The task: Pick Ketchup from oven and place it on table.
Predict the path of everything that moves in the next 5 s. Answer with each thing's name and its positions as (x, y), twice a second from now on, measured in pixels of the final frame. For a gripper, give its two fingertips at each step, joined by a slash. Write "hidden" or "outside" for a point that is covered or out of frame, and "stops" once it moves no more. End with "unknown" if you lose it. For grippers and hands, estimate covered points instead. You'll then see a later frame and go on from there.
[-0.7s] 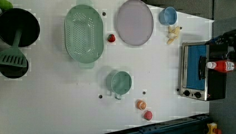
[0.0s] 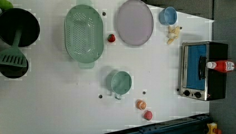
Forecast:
red ketchup bottle: (222, 66) (222, 66) (222, 66) (222, 66) (223, 66) (223, 66) (224, 66) (228, 63) (233, 55) (212, 51) (179, 61)
black two-finger gripper: outside outside outside outside (229, 60)/(228, 76) (227, 61)/(226, 77) (228, 61)/(227, 77) (232, 58)/(230, 73) (233, 49)/(234, 64) (210, 43)/(214, 58) (176, 52)/(184, 66)

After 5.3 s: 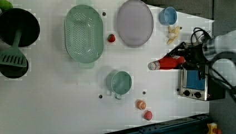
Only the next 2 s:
red ketchup bottle: (167, 63) (158, 70) (149, 74) (151, 73) (150, 72)
black two-finger gripper: (166, 56)/(173, 69) (158, 63)/(164, 75) (151, 66)/(158, 78) (174, 51)/(181, 67) (198, 39)/(203, 58)

